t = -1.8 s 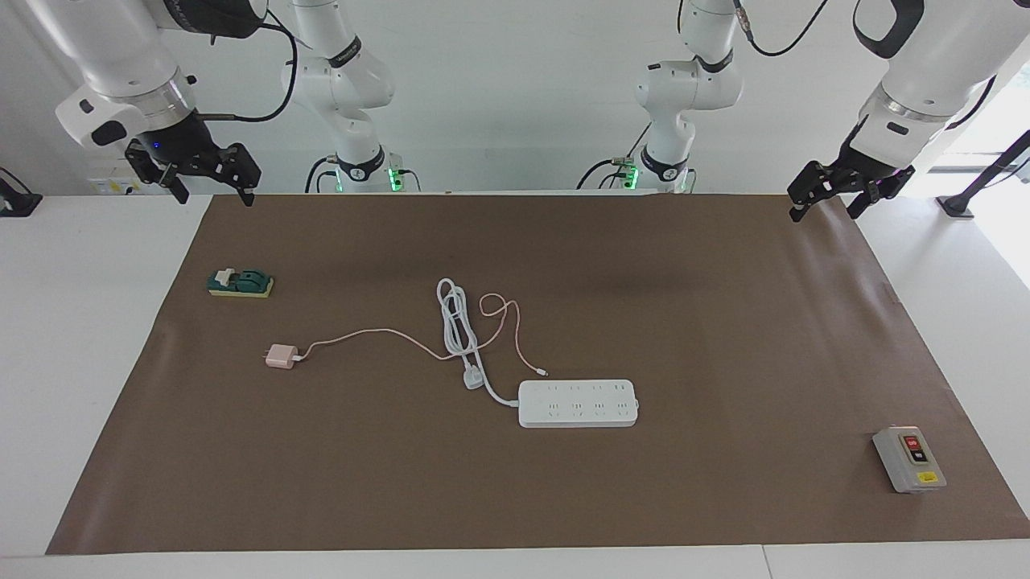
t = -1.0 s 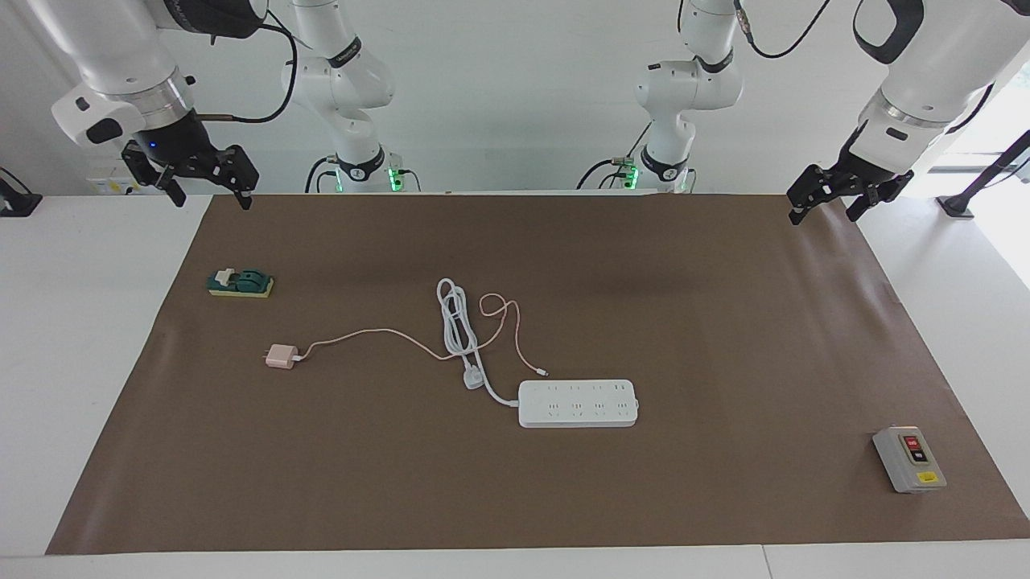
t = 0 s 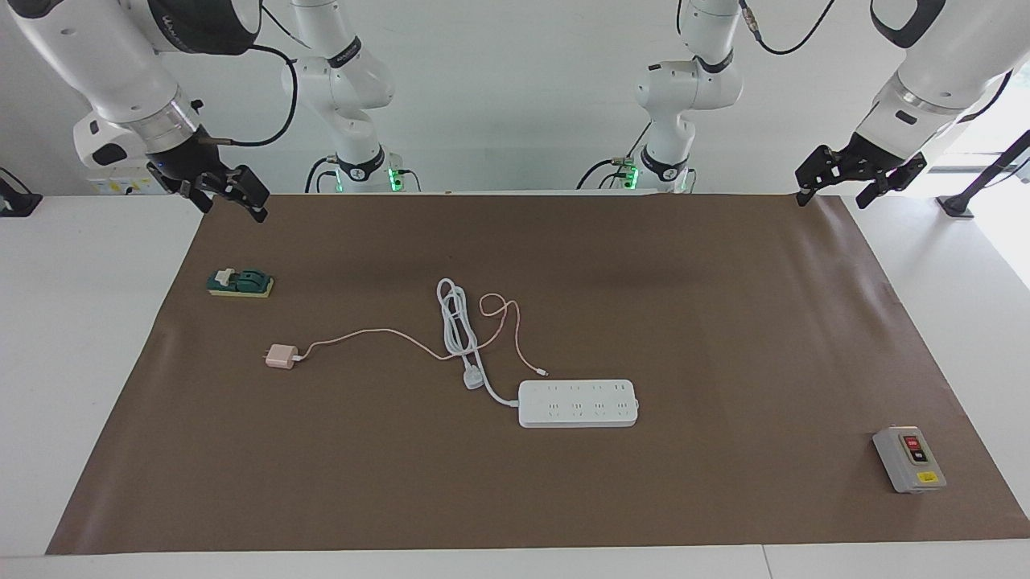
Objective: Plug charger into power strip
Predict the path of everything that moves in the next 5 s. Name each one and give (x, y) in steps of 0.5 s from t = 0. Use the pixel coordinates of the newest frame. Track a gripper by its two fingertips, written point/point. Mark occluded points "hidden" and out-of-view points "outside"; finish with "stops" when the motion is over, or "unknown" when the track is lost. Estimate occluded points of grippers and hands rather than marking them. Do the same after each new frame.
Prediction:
robot's left gripper: (792, 207)/(847, 210) (723, 243)/(767, 259) (679, 283)/(704, 307) (649, 298)/(649, 321) (619, 312)/(611, 334) (583, 314)/(574, 337) (580, 315)/(572, 337) (581, 317)/(573, 340) (588, 320)/(581, 343) stops
robot's right gripper: (224, 217)/(265, 233) (244, 261)/(254, 295) (262, 297)/(248, 337) (275, 313)/(264, 352) (275, 325)/(264, 363) (277, 334)/(264, 372) (283, 339)/(270, 376) (289, 342)/(276, 378) (289, 344)/(276, 380) (288, 355)/(280, 375) (292, 357)/(285, 377)

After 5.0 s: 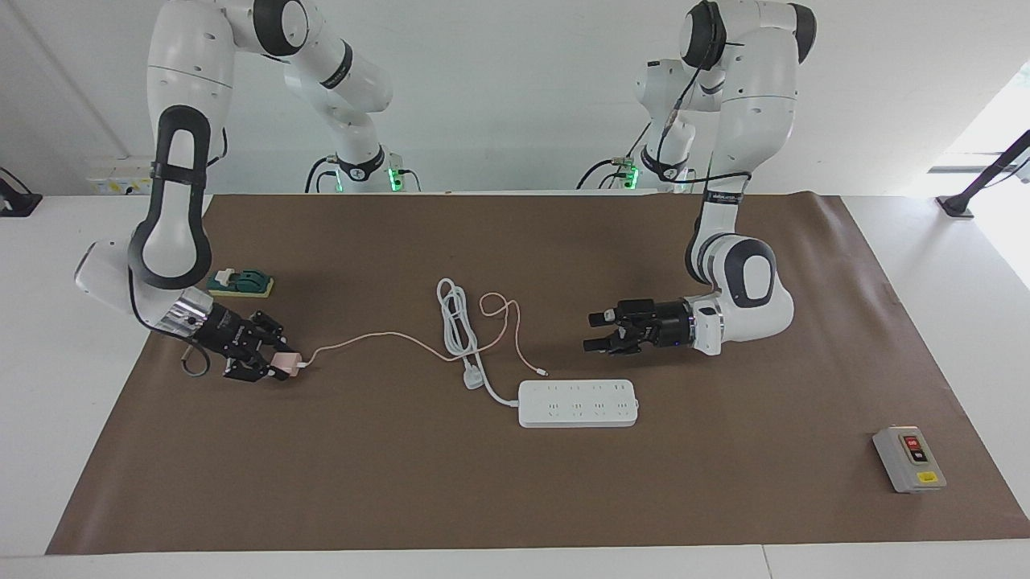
pink charger with cable: (285, 363) (344, 361) (419, 340) (499, 320) (556, 310) (563, 317) (572, 329) stops
robot's right gripper: (292, 357)/(285, 377) (352, 354)/(349, 375) (440, 326)/(442, 349) (523, 309)/(526, 331) (553, 304)/(558, 325) (561, 312)/(566, 333) (572, 326)/(578, 347) stops

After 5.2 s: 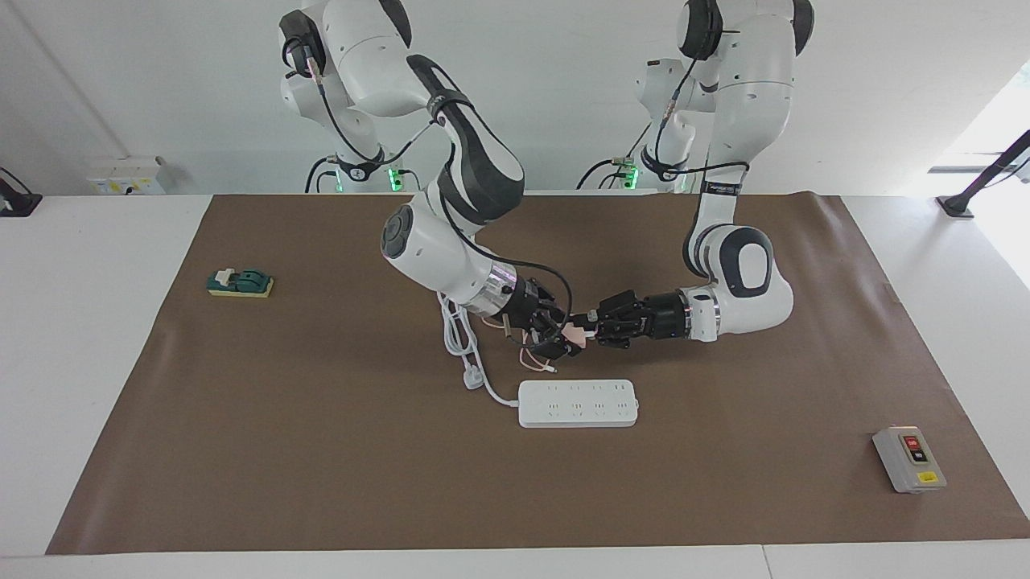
pink charger with cable: (573, 335) (601, 341) (664, 325) (745, 294) (789, 277) (781, 273) (723, 320) (665, 349) (631, 368) (623, 376) (623, 378)
robot's left gripper: (577, 323)/(577, 332) (610, 328)/(611, 339) (696, 309)/(700, 317) (747, 270)/(757, 275) (785, 262)/(796, 263) (784, 259)/(796, 254) (720, 310)/(727, 298) (659, 361)/(658, 346) (626, 373)/(623, 358) (621, 382)/(619, 368) (622, 386)/(620, 372)
robot's right gripper: (570, 327)/(576, 351) (549, 326)/(553, 369) (465, 319)/(463, 365) (404, 302)/(414, 342) (323, 289)/(358, 309) (236, 258)/(289, 260) (212, 195)/(271, 194) (212, 185)/(272, 183) (205, 179)/(267, 178) stops

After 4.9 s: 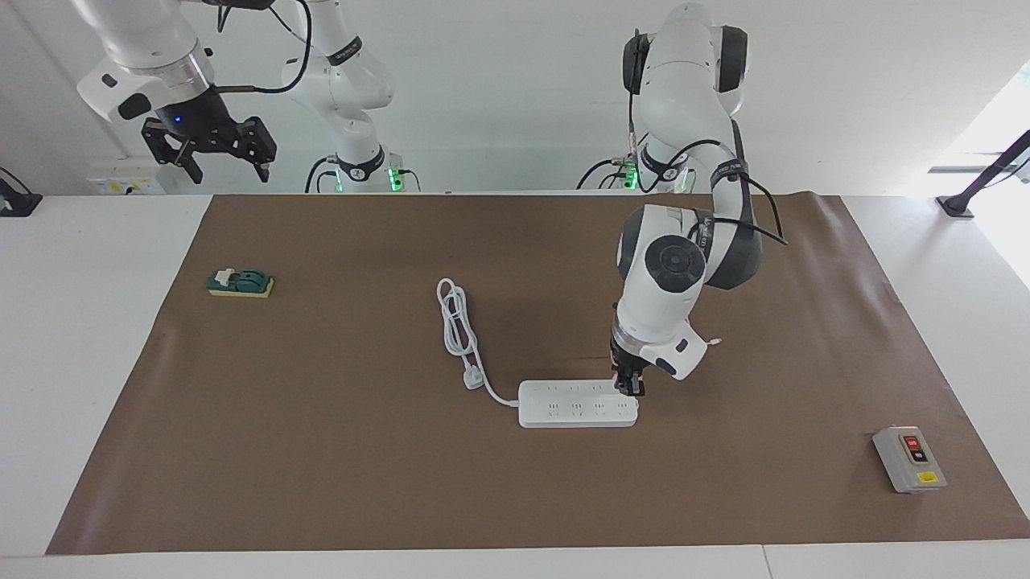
robot's left gripper: (622, 386)/(619, 371) (623, 389)/(621, 374) (620, 388)/(618, 373) (618, 387)/(616, 372) (617, 387)/(615, 373) (617, 388)/(615, 373) (616, 388)/(614, 374) (633, 396)/(627, 364) (704, 371)/(707, 325) (834, 314)/(857, 280) (880, 247)/(913, 226)

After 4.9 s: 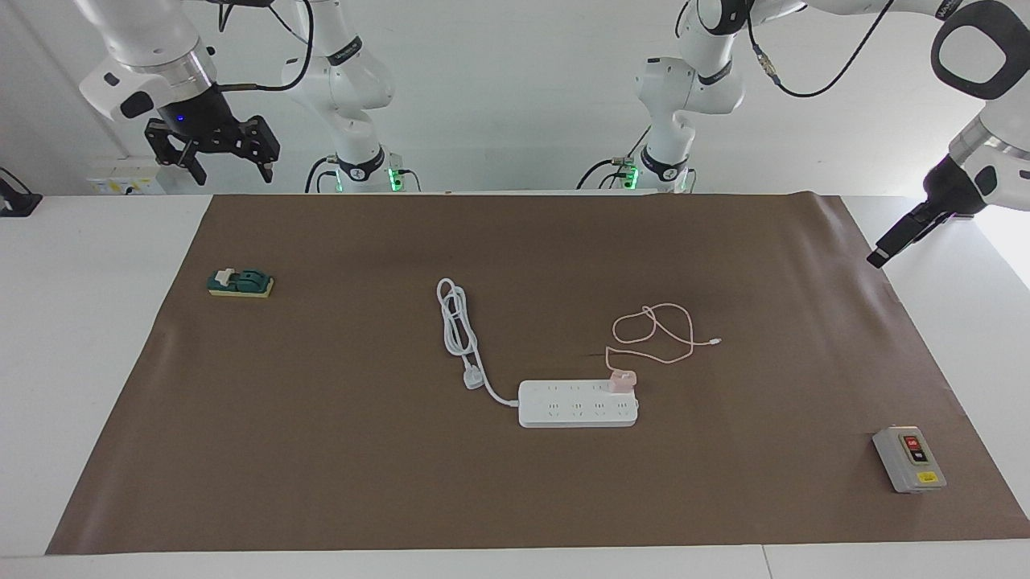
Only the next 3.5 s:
robot's left gripper: (880, 252)/(912, 230) (869, 229)/(905, 213) (815, 226)/(865, 213) (777, 217)/(828, 209) (764, 217)/(816, 214) stops

